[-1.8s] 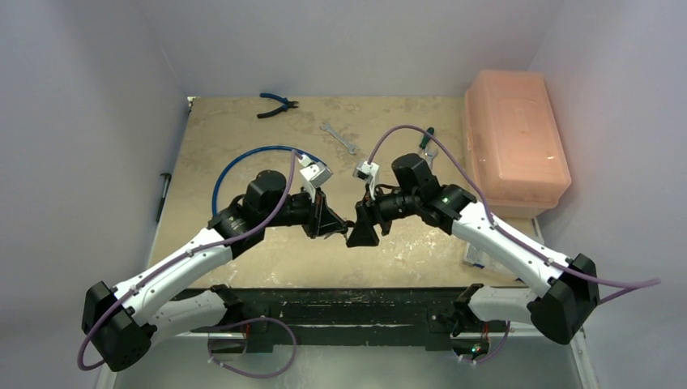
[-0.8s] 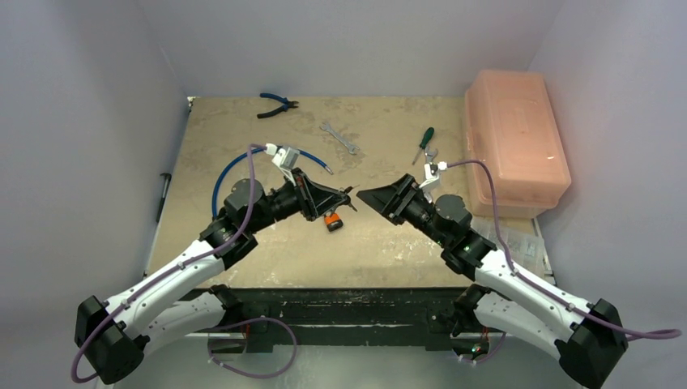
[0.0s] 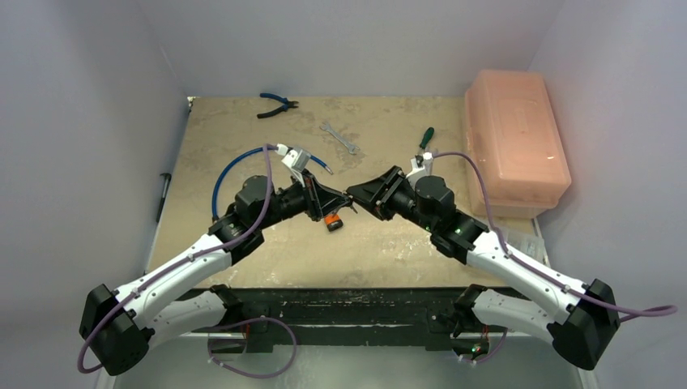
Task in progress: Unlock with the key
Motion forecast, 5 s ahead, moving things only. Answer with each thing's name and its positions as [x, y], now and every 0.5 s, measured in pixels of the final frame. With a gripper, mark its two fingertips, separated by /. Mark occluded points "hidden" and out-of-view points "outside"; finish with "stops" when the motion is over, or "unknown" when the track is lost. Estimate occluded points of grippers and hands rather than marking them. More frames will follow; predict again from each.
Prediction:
black-headed keys on a ring: [350, 201] [348, 197] [348, 194] [348, 190] [343, 198] [340, 210] [339, 213] [338, 209] [338, 205] stops
robot's left gripper: [347, 196]/[348, 197] [347, 199]/[348, 201] [346, 200]/[348, 202] [341, 200]/[350, 206] [330, 193]/[342, 203] [330, 188]/[339, 195] [340, 189]/[344, 192] [345, 194]/[346, 195] [343, 190]/[344, 191] stops
robot's right gripper: [348, 190]/[353, 197] [348, 192]/[349, 192] [350, 193]/[350, 193] [350, 190]/[350, 190] [347, 197]/[347, 197] [342, 210]/[342, 210] [342, 210]/[342, 210] [341, 211]/[341, 211] [341, 212]/[345, 205] [337, 208]/[341, 201] [334, 204]/[337, 199]

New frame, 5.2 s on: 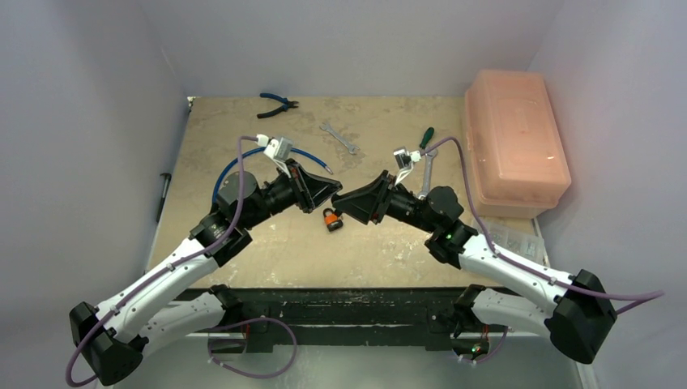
black-headed keys on a ring: [337, 202] [336, 202] [336, 202] [334, 202] [342, 209] [358, 219] [369, 221] [376, 222] [380, 224] stops
robot's left gripper: [340, 183]/[341, 184] [339, 181]/[340, 182] [339, 182]/[340, 183] [336, 181]/[337, 181] [311, 182]/[333, 186] [291, 186]/[318, 184] [302, 206]/[328, 202] [309, 217]/[337, 211] [317, 223]/[341, 217] [320, 227]/[341, 219] [322, 226]/[342, 220]
robot's right gripper: [334, 203]/[337, 198] [333, 201]/[335, 199] [333, 201]/[334, 199] [331, 200]/[331, 200] [342, 209]/[342, 209] [358, 217]/[358, 217] [370, 218]/[370, 218] [376, 221]/[377, 221] [380, 223]/[380, 223] stops

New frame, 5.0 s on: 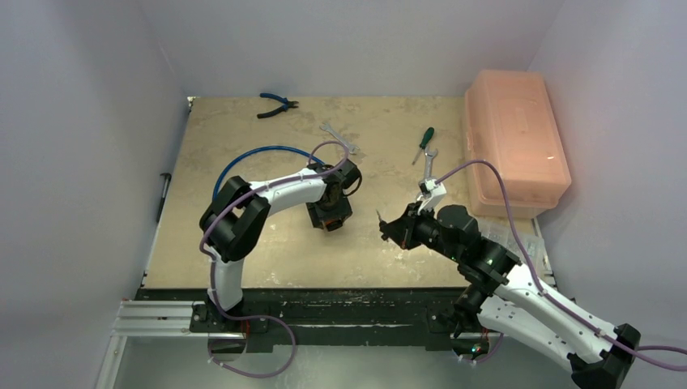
orange and black padlock: [333, 220] [332, 220] [335, 216] [340, 209] [345, 203] [345, 200] stops
black-headed keys on a ring: [383, 227] [383, 227] [380, 228] [374, 229] [368, 229] [359, 230] [353, 227] [351, 225] [350, 223] stops
robot's left gripper: [322, 226]/[342, 220] [324, 226]/[339, 222] [335, 224]/[349, 217] [341, 214]/[353, 206] [342, 209]/[354, 199] [342, 204]/[353, 194] stops
robot's right gripper: [383, 226]/[383, 226] [383, 227]/[384, 226] [380, 228]/[381, 228] [374, 227]/[375, 227] [368, 230]/[368, 230] [358, 232]/[358, 232] [352, 227]/[352, 227] [350, 224]/[351, 224] [350, 221]/[350, 221] stops

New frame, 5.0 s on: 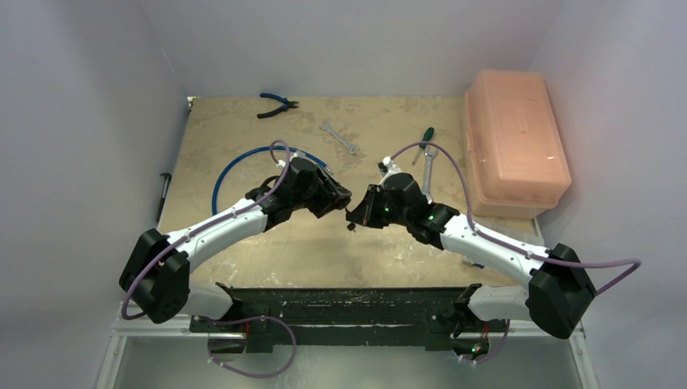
robot's right gripper: [350, 216]/[350, 216] [348, 215]/[348, 215] [346, 212]/[346, 212] [351, 206]/[352, 207] [348, 206]/[348, 206] [346, 205]/[347, 205] [346, 205]/[346, 205] [346, 207]/[347, 207] [347, 202]/[347, 203] stops

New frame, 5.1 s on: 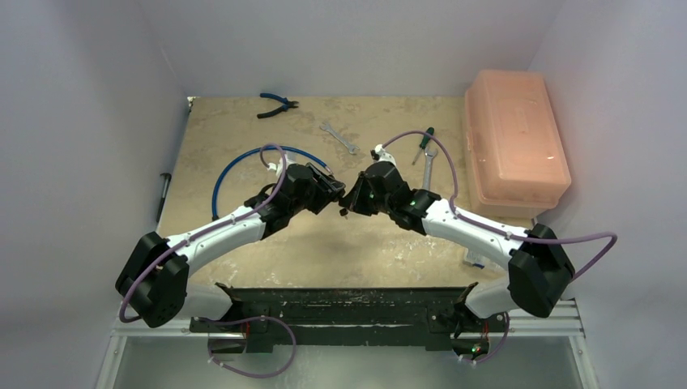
orange and black padlock: [335, 191] [335, 192] [337, 196] [344, 206] [343, 208] [342, 206] [340, 206] [341, 205] [347, 204] [347, 207] [345, 216]
black-headed keys on a ring: [343, 206] [343, 207] [345, 210] [350, 220] [346, 224] [343, 224] [338, 225] [338, 224] [343, 223] [341, 224] [334, 235]
robot's left gripper: [334, 198]/[344, 187] [334, 196]/[343, 185] [337, 202]/[346, 191] [342, 211]/[352, 200] [338, 213]/[350, 207] [338, 211]/[351, 208] [333, 212]/[347, 210] [335, 204]/[349, 204] [341, 204]/[353, 206] [341, 205]/[354, 209] [338, 214]/[350, 221]
robot's right gripper: [344, 201]/[344, 201] [344, 198]/[345, 199] [344, 202]/[353, 202] [360, 202]/[377, 203] [361, 187]/[380, 191] [345, 195]/[362, 198] [340, 204]/[356, 205] [345, 192]/[362, 194] [347, 190]/[364, 193] [345, 201]/[357, 202] [341, 215]/[348, 215]

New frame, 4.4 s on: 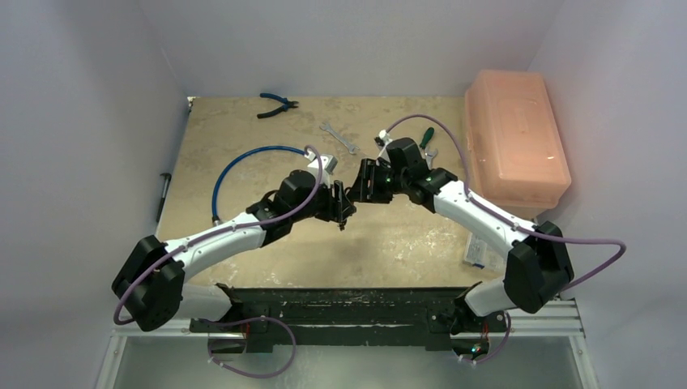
orange and black padlock: [348, 205] [345, 215] [345, 217] [347, 214] [354, 208] [369, 196] [376, 195] [377, 198] stops
black-headed keys on a ring: [342, 222] [335, 233] [333, 236] [337, 231] [345, 224] [358, 212] [365, 211] [367, 211] [366, 213] hidden hidden
robot's left gripper: [341, 203]/[354, 207] [339, 213]/[351, 219] [336, 216]/[349, 223] [330, 199]/[352, 212] [319, 183]/[344, 201] [318, 188]/[339, 208] [346, 203]/[360, 226] [358, 204]/[369, 221] [364, 207]/[371, 217] [366, 204]/[374, 215] [370, 207]/[375, 214]
robot's right gripper: [346, 199]/[358, 200] [341, 213]/[351, 213] [342, 217]/[343, 217] [344, 217]/[346, 217] [355, 205]/[358, 205] [372, 191]/[376, 192] [378, 193]/[382, 194] [379, 196]/[382, 196] stops

